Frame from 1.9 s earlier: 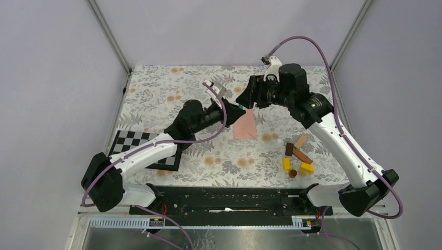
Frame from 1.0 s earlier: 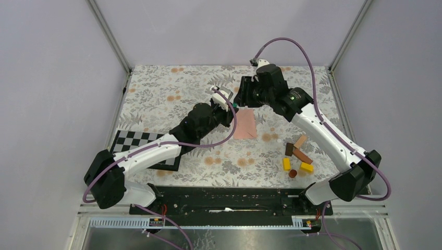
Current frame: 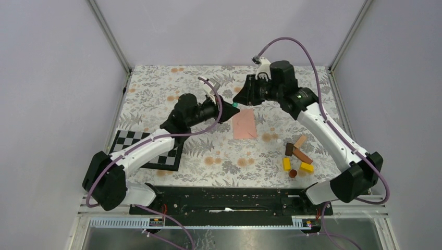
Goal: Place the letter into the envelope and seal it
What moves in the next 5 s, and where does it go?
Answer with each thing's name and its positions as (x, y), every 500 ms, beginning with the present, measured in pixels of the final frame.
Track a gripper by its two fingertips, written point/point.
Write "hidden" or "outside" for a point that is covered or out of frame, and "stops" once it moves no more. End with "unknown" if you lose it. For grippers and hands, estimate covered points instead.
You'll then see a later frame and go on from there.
green and white glue stick: (235, 107) (233, 112) (232, 110) (231, 108) (231, 108) (231, 110) (231, 115) (231, 110) (231, 110) (230, 109) (233, 115)
robot's right gripper: (234, 99)/(237, 99) (232, 103)/(239, 100) (234, 99)/(243, 99) (232, 101)/(241, 101) (231, 102)/(235, 102) (231, 102)/(233, 101) (228, 106)/(234, 103) (228, 102)/(236, 101) (229, 101)/(237, 100) (229, 103)/(231, 102) (230, 106)/(232, 105)

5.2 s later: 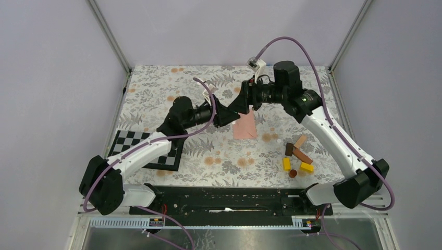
green and white glue stick: (233, 117) (219, 112) (209, 108) (208, 108) (208, 107) (209, 105) (215, 92) (224, 78) (227, 73) stops
small white glue cap: (279, 141) (279, 141) (279, 141) hidden hidden hidden hidden (241, 79) (238, 78) stops
robot's left gripper: (238, 113)/(240, 114) (219, 110)/(220, 109) (211, 107)/(212, 106) (210, 107)/(212, 106) (210, 107)/(211, 105) (212, 105)/(213, 103) (219, 92)/(218, 89) (229, 74)/(228, 71) (234, 70)/(232, 68) stops
robot's right gripper: (228, 107)/(236, 102) (258, 107)/(271, 108) (273, 135)/(282, 136) (276, 139)/(282, 140) (277, 140)/(282, 141) (274, 137)/(278, 138) (257, 99)/(260, 100) (245, 80)/(246, 80) (240, 77)/(242, 77) stops

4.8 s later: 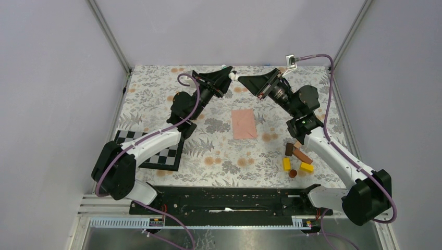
green and white glue stick: (228, 72) (229, 72) (229, 73) (229, 74) (229, 74) (229, 74) (229, 74) (229, 75) (228, 76) (229, 83) hidden
robot's left gripper: (234, 69)/(232, 67) (235, 69)/(233, 67) (235, 71)/(234, 68) (234, 72)/(233, 69) (234, 73)/(234, 71) (235, 74)/(235, 72) (235, 74)/(235, 72) (235, 75)/(236, 72) (233, 76)/(234, 74) (232, 89)/(234, 88) (223, 107)/(225, 107)
robot's right gripper: (239, 77)/(240, 77) (238, 78)/(239, 77) (238, 78)/(239, 78) (237, 80)/(238, 80) (236, 82)/(238, 82) (235, 83)/(238, 83) (235, 84)/(237, 83) (234, 83)/(237, 82) (231, 84)/(234, 84) (239, 92)/(251, 91) (245, 107)/(262, 108)

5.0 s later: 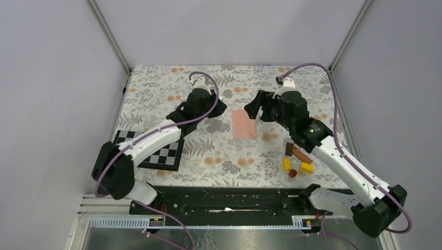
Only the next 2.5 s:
robot's left gripper: (223, 107)/(226, 106) (219, 132)/(222, 132) (219, 132)/(224, 132) (217, 132)/(225, 131) (216, 124)/(233, 124) (207, 88)/(228, 86)
robot's right gripper: (246, 107)/(262, 107) (244, 116)/(261, 117) (244, 117)/(261, 118) (244, 117)/(261, 118) (245, 117)/(262, 118) (245, 100)/(263, 102)

